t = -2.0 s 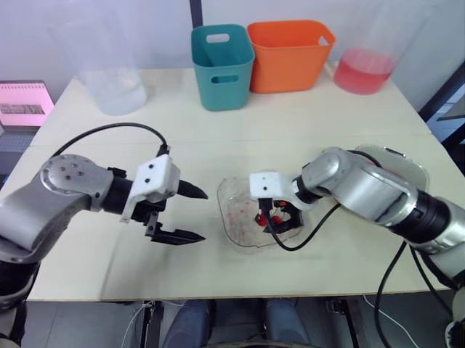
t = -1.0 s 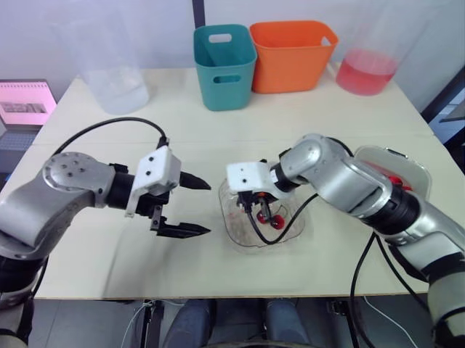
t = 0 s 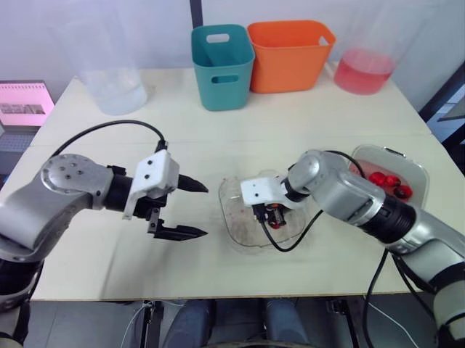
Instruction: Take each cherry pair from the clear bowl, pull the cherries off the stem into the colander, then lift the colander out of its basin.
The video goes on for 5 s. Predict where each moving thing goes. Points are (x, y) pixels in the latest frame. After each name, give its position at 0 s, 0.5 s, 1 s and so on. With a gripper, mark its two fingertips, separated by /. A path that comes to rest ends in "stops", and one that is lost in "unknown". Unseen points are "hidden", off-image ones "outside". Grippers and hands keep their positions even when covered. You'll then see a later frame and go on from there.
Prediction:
red cherry: (264, 217) (247, 210) (232, 208) (232, 208) (231, 208) (233, 207) (241, 169) (226, 152) (225, 145) (219, 138) (212, 137)
red cherry: (275, 223) (259, 213) (245, 212) (246, 211) (245, 211) (248, 210) (257, 167) (240, 146) (240, 139) (236, 135) (230, 135)
green forked cherry stem: hidden hidden (246, 199) (246, 199) (246, 199) hidden (255, 151) (238, 128) (239, 123) (235, 116) (230, 116)
left gripper: (209, 191)/(209, 233) (210, 191)/(209, 233) (211, 191)/(210, 233) (198, 186)/(196, 226) (200, 186)/(198, 226) (200, 184)/(200, 225) (200, 123)/(210, 157) (233, 108)/(243, 126) (249, 112)/(252, 115) (245, 105)/(247, 107) (241, 105)/(243, 108)
right gripper: (268, 216)/(274, 227) (251, 208)/(270, 221) (256, 185)/(253, 205) (249, 205)/(244, 229) (247, 202)/(241, 223) (245, 204)/(243, 215) (256, 162)/(257, 173) (237, 139)/(243, 152) (238, 132)/(244, 146) (241, 126)/(243, 154) (251, 128)/(236, 150)

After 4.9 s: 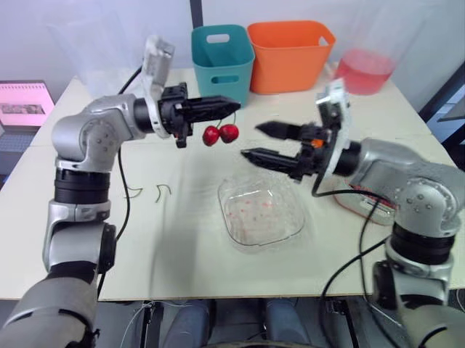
red cherry: (211, 136) (219, 143) (218, 141) (223, 141) (224, 129) (225, 147) (224, 155) (221, 144) (223, 134) (226, 140) (228, 153)
red cherry: (229, 133) (237, 141) (239, 140) (247, 141) (256, 157) (334, 162) (375, 171) (365, 180) hidden hidden hidden
green forked cherry stem: (227, 115) (238, 121) (240, 120) (243, 120) (243, 107) (243, 129) (240, 139) (238, 126) (240, 115) stops
left gripper: (239, 104)/(241, 106) (250, 112)/(252, 115) (253, 111)/(255, 114) (254, 109)/(256, 112) (256, 91)/(258, 93) (256, 117)/(257, 120) (253, 129)/(255, 132) (250, 113)/(252, 116) (252, 99)/(254, 102) (254, 99)/(256, 102) (257, 96)/(258, 99)
right gripper: (255, 127)/(240, 152) (235, 130)/(220, 144) (232, 134)/(223, 142) (240, 137)/(230, 145) (249, 152)/(240, 161) (327, 158)/(318, 165) (367, 145)/(352, 156) (308, 124)/(287, 140) (227, 129)/(212, 141) (220, 136)/(205, 144) (222, 149)/(211, 157)

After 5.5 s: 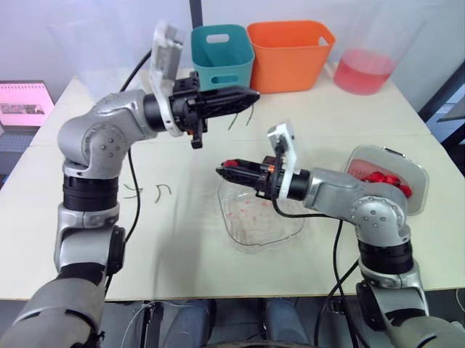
red cherry: (231, 167) (373, 150) (386, 185) (376, 190) (392, 198) stops
red cherry: (367, 182) (368, 184) (369, 186) (346, 179) hidden hidden (349, 181) (350, 183) stops
green forked cherry stem: (243, 112) (226, 143) (228, 149) (201, 137) (135, 195) (135, 206) stops
red cherry: (377, 178) (377, 178) hidden (375, 178) (384, 186) hidden (379, 185) (381, 186) stops
red cherry: hidden (352, 181) (352, 181) (347, 168) (356, 172) hidden (351, 170) (352, 171) stops
left gripper: (259, 93)/(260, 96) (239, 130)/(240, 132) (241, 136)/(243, 138) (210, 123)/(211, 125) (139, 183)/(142, 184) (126, 187)/(145, 191) (143, 139)/(165, 152) (137, 122)/(161, 136) (177, 155)/(190, 186) (212, 175)/(217, 217) (210, 170)/(217, 211)
right gripper: (224, 162)/(216, 170) (364, 146)/(355, 151) (378, 154)/(359, 164) (342, 109)/(318, 128) (203, 183)/(198, 222) (216, 167)/(208, 202) (384, 149)/(361, 162) (458, 144)/(430, 148) (412, 176)/(396, 189) (380, 196)/(371, 215) (378, 201)/(370, 212)

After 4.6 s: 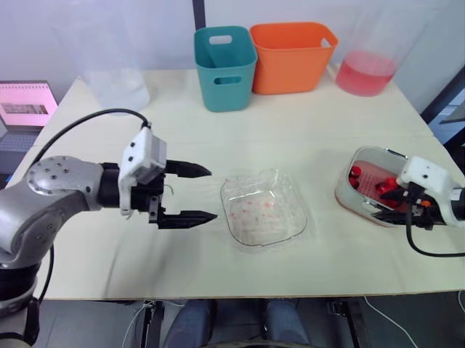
red cherry: (392, 199) (390, 196) (397, 189) (403, 181) (407, 176) (409, 174) (410, 173) (404, 176) (335, 131) (291, 148) (286, 154)
red cherry: (353, 183) (352, 182) (359, 174) (365, 166) (369, 160) (369, 159) (369, 157) (366, 160) hidden (269, 145) (264, 155)
gray-green colander: (384, 184) (384, 184) (389, 174) (394, 165) (398, 158) (399, 156) (400, 154) (394, 158) (334, 107) (293, 135) (288, 144)
red cherry: (383, 188) (381, 189) (388, 181) (394, 173) (398, 167) (399, 165) (399, 164) (394, 166) (331, 122) (291, 142) (289, 145)
red cherry: (392, 183) (391, 183) (398, 175) (404, 167) (408, 161) (409, 159) (409, 157) (404, 159) (335, 113) (296, 136) (300, 149)
red cherry: hidden hidden hidden hidden (422, 170) (423, 169) (424, 167) (418, 170) (347, 122) (307, 139) hidden
red cherry: (355, 172) (355, 171) (361, 163) (367, 155) (371, 149) (371, 148) (371, 146) (367, 148) (306, 104) (267, 136) (262, 147)
left gripper: (212, 174)/(218, 216) (209, 169)/(217, 210) (211, 167)/(218, 207) (214, 166)/(220, 204) (214, 164)/(221, 202) (212, 163)/(218, 201) (209, 162)/(215, 199) (205, 157)/(210, 192) (180, 139)/(189, 173) (180, 151)/(189, 185) (179, 150)/(189, 183)
right gripper: (380, 196)/(371, 215) (377, 202)/(370, 212) (385, 195)/(378, 204) (393, 188)/(387, 196) (398, 183)/(392, 191) (398, 182)/(392, 190) (399, 181)/(392, 189) (394, 183)/(388, 191) (335, 135)/(329, 145) (296, 154)/(291, 163) (297, 152)/(291, 164)

